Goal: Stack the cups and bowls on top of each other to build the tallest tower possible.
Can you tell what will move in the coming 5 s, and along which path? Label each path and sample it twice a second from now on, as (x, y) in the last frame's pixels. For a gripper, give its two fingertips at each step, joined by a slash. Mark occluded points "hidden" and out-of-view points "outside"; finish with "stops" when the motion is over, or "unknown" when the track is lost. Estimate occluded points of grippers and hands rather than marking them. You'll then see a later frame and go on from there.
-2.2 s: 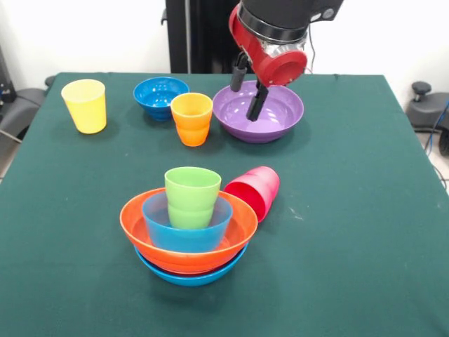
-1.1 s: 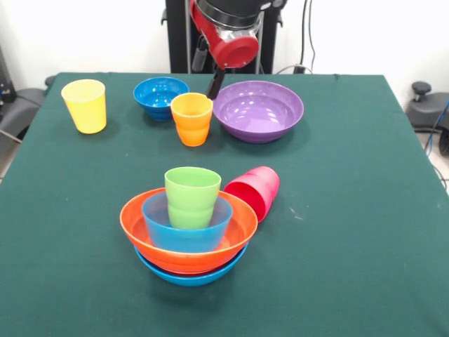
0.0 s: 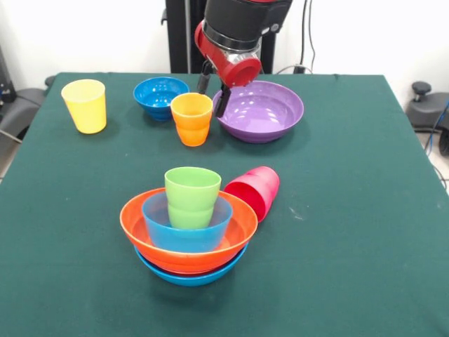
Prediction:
gripper: (215, 113)/(203, 96) (216, 120)/(203, 104) (208, 120)/(195, 104) (203, 120)/(190, 104) (205, 129)/(192, 112) (210, 132)/(196, 117) (211, 127)/(197, 112) (202, 125)/(189, 110) (205, 137)/(191, 123) (214, 140)/(199, 127) (213, 139)/(202, 130)

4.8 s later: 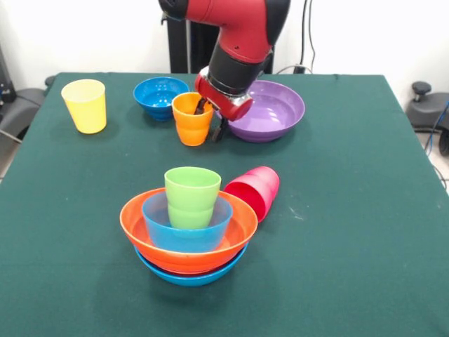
orange cup: (193, 118) (195, 113) (193, 111) (185, 102) (186, 95) (198, 97) (210, 93) (209, 84) (205, 86) (210, 92) (215, 101)
gripper: (214, 139)/(202, 128) (206, 134)/(206, 134) (203, 133)/(203, 133) (194, 124)/(194, 124) (198, 118)/(198, 118) (218, 125)/(218, 125) (227, 119)/(227, 119) (225, 112)/(225, 112) (218, 120)/(218, 120) (230, 125)/(230, 125) (231, 138)/(231, 138)

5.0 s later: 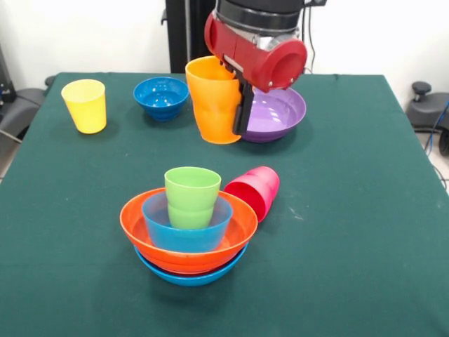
orange cup: (216, 99) (207, 113) (192, 118) (187, 121) (181, 138) (185, 155) (184, 157) (177, 155) (177, 144) (184, 122) (186, 111)
gripper: (233, 133)/(233, 133) (221, 147)/(221, 147) (207, 150)/(207, 150) (203, 154)/(203, 154) (199, 173)/(199, 173) (202, 189)/(202, 189) (202, 188)/(202, 188) (194, 187)/(194, 187) (194, 178)/(194, 178) (202, 153)/(202, 153) (203, 142)/(203, 142)

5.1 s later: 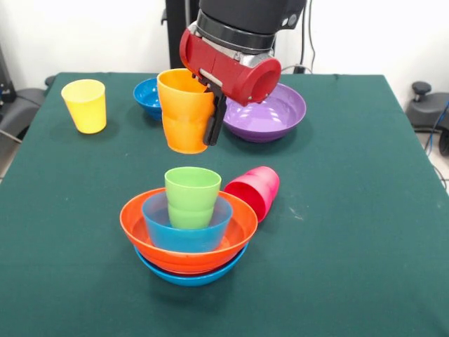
orange cup: (187, 110) (190, 112) (192, 121) (190, 129) (188, 137) (192, 147) (199, 153) (201, 154) (199, 157) (199, 176) (197, 178)
gripper: (204, 142)/(204, 142) (207, 143)/(207, 143) (210, 153)/(210, 153) (208, 159)/(208, 159) (204, 166)/(204, 166) (209, 175)/(209, 175) (216, 180)/(216, 180) (219, 181)/(219, 181) (218, 182)/(214, 179) (220, 186)/(198, 170) (218, 186)/(197, 169)

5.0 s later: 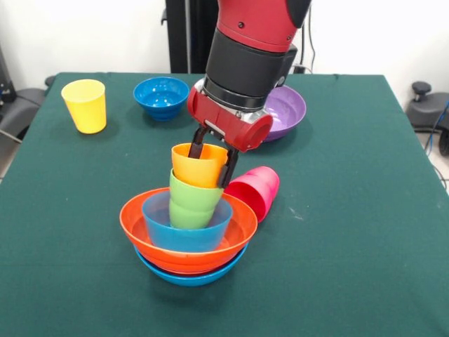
gripper: (218, 186)/(197, 169) (219, 183)/(199, 166) (222, 160)/(203, 141) (218, 135)/(198, 117) (208, 113)/(188, 95) (206, 96)/(187, 78) (211, 76)/(193, 59) (201, 49)/(185, 33) (188, 57)/(174, 43) (192, 67)/(176, 53) (184, 69)/(167, 56)

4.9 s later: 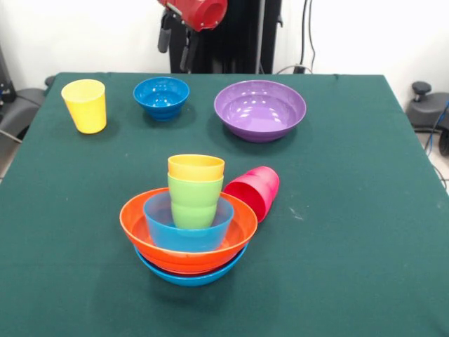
gripper: (184, 69)/(167, 56) (169, 71)/(153, 57) (168, 79)/(151, 65) (173, 87)/(156, 73) (174, 90)/(158, 77) (170, 95)/(153, 82) (165, 98)/(149, 86) (160, 97)/(142, 87) (150, 96)/(132, 86) (138, 95)/(120, 85) (127, 93)/(110, 82)

